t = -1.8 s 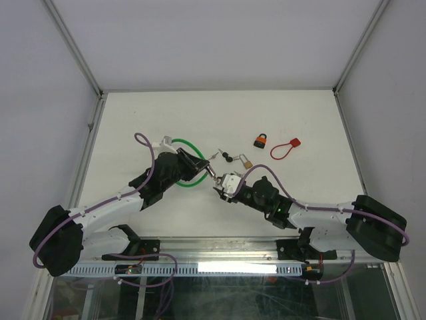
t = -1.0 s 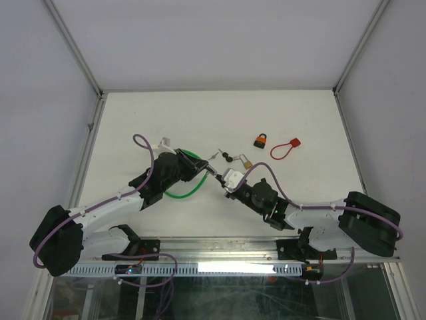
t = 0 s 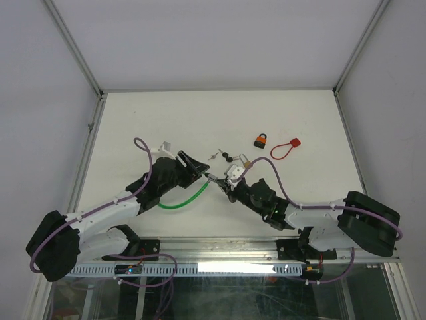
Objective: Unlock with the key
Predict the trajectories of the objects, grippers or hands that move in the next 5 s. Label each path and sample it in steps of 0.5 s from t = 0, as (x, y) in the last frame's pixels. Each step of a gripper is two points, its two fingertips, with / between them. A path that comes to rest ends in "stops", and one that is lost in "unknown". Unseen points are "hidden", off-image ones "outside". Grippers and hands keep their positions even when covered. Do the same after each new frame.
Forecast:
green cable lock: (179, 183) (180, 187) (180, 189) (182, 196) (184, 194) (185, 180) (173, 185) (164, 178) stops
small silver keys: (220, 182) (222, 185) (222, 183) (221, 183) (224, 179) (230, 171) (216, 171) (203, 165) stops
robot's left gripper: (200, 174)/(208, 166) (199, 183)/(210, 177) (204, 189)/(207, 188) (207, 194)/(209, 194) (207, 200)/(209, 200) (195, 200)/(196, 200) (166, 185)/(178, 180) (162, 181)/(180, 171) (164, 173)/(184, 163) (155, 151)/(179, 146) (150, 155)/(175, 152)
robot's right gripper: (216, 181)/(216, 181) (216, 184)/(216, 184) (219, 182)/(219, 182) (220, 181)/(220, 181) (219, 177)/(219, 177) (228, 167)/(228, 167) (212, 167)/(212, 167) (196, 159)/(201, 156) (219, 157)/(234, 151) (245, 154)/(265, 154) (249, 139)/(268, 142)

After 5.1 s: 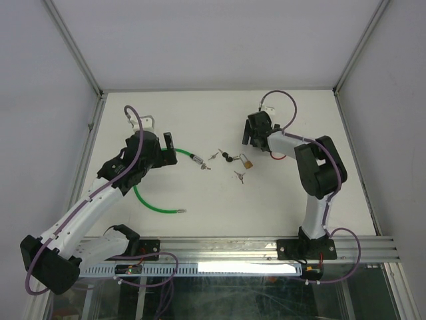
black-headed keys: (227, 157) (227, 157) (227, 157) (227, 157) (227, 157) hidden hidden (227, 157) (228, 160) (229, 166) (228, 169)
robot's left gripper: (149, 156)/(174, 152) (150, 156)/(175, 153) (156, 157)/(179, 154) (159, 162)/(179, 155) (161, 167)/(180, 160) (169, 168)/(186, 162) (174, 170)/(190, 163) (175, 169)/(191, 162) (176, 170)/(192, 162) (178, 169)/(193, 162) (180, 167)/(195, 160)
robot's right gripper: (250, 140)/(267, 143) (256, 142)/(264, 144) (243, 152)/(252, 152) (219, 183)/(229, 180) (212, 190)/(222, 186) (209, 190)/(226, 181) (221, 158)/(236, 153) (222, 154)/(231, 151) (224, 154)/(229, 152) (227, 162)/(230, 161) (227, 164)/(229, 163)

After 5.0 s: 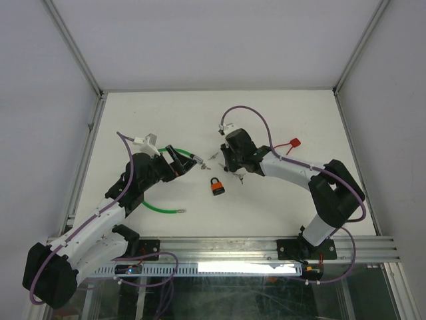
black-headed keys: (228, 169) (230, 170) (230, 170) (228, 167) (223, 165) (217, 163) (209, 168) (207, 170) (206, 170) (207, 168) (208, 167)
robot's left gripper: (180, 167)/(195, 160) (180, 167)/(195, 160) (182, 168)/(196, 161) (185, 167)/(198, 160) (192, 160)/(203, 154) (196, 153)/(206, 152) (202, 153)/(208, 154) (205, 155)/(207, 155) (205, 155)/(205, 155) (209, 155)/(209, 155) (208, 150)/(208, 150)
robot's right gripper: (227, 164)/(229, 163) (225, 168)/(230, 165) (227, 166)/(228, 166) (229, 165)/(229, 165) (226, 166)/(226, 166) (219, 163)/(219, 163) (209, 167)/(209, 167) (208, 167)/(208, 167) (208, 170)/(211, 167) (208, 167)/(212, 162) (206, 167)/(208, 164)

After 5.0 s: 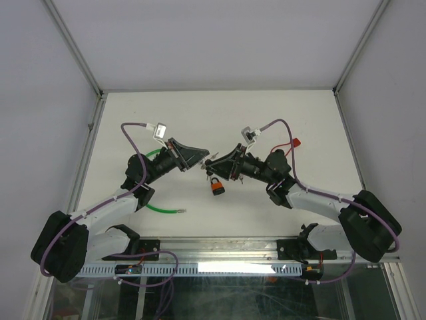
orange and black padlock: (217, 187) (217, 187) (217, 187) (217, 187) (217, 187) (217, 187) (217, 187) (217, 187) (217, 187) (213, 187) (200, 178)
black-headed keys: (208, 167) (209, 167) (209, 167) (213, 169) (225, 172) (238, 175) (245, 178) (247, 180) (246, 182) (239, 184) (225, 191)
robot's left gripper: (208, 150)/(208, 150) (208, 150)/(208, 150) (209, 150)/(209, 150) (209, 151)/(210, 152) (204, 160)/(215, 156) (204, 177)/(223, 170) (205, 185)/(226, 177) (210, 185)/(226, 180) (211, 186)/(223, 183) (207, 187)/(216, 184) (194, 176)/(202, 172)
robot's right gripper: (206, 167)/(208, 164) (207, 165)/(208, 164) (207, 163)/(207, 162) (209, 165)/(209, 165) (225, 170)/(225, 170) (239, 173)/(239, 173) (244, 176)/(244, 176) (246, 177)/(246, 177) (246, 180)/(246, 180) (238, 182)/(238, 182) (223, 193)/(223, 193)

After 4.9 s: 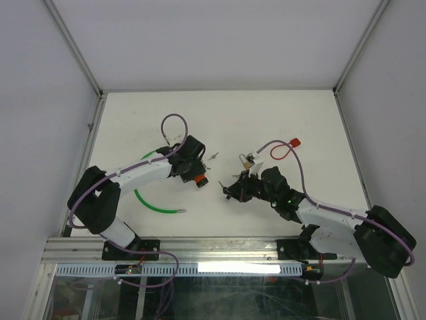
orange and black padlock: (200, 179) (202, 176) (204, 174) (204, 173) (205, 173) (205, 173) (206, 173) (206, 172) (204, 173) stops
black-headed keys: (226, 191) (217, 193) (213, 192) (214, 191) (215, 190) (215, 189) (217, 189) (218, 188) (218, 188) (217, 191) (215, 191)
robot's left gripper: (194, 178)/(202, 173) (198, 171)/(205, 166) (199, 173)/(207, 168) (199, 172)/(207, 167) (200, 171)/(207, 167) (201, 171)/(208, 167) (202, 171)/(210, 167) (201, 171)/(209, 166) (199, 172)/(206, 166) stops
robot's right gripper: (224, 191)/(224, 191) (213, 195)/(213, 195) (212, 191)/(212, 191) (212, 189)/(212, 189) (213, 187)/(213, 187) (214, 187)/(214, 187) (215, 187)/(215, 187) (217, 185)/(217, 185) (216, 185)/(216, 185) (215, 189)/(215, 189) (212, 190)/(212, 190)

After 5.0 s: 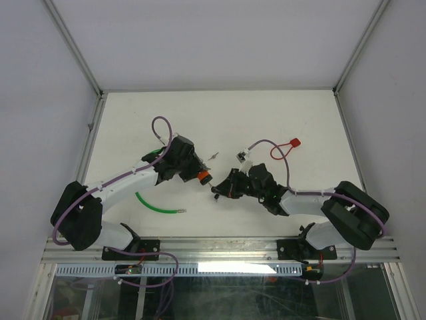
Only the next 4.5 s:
robot's left gripper: (198, 174)/(205, 169) (198, 175)/(206, 170) (199, 175)/(206, 170) (199, 174)/(207, 169) (201, 172)/(208, 167) (201, 172)/(208, 167) (200, 173)/(207, 168) (199, 173)/(206, 168) (203, 174)/(203, 173) (204, 180)/(206, 178)

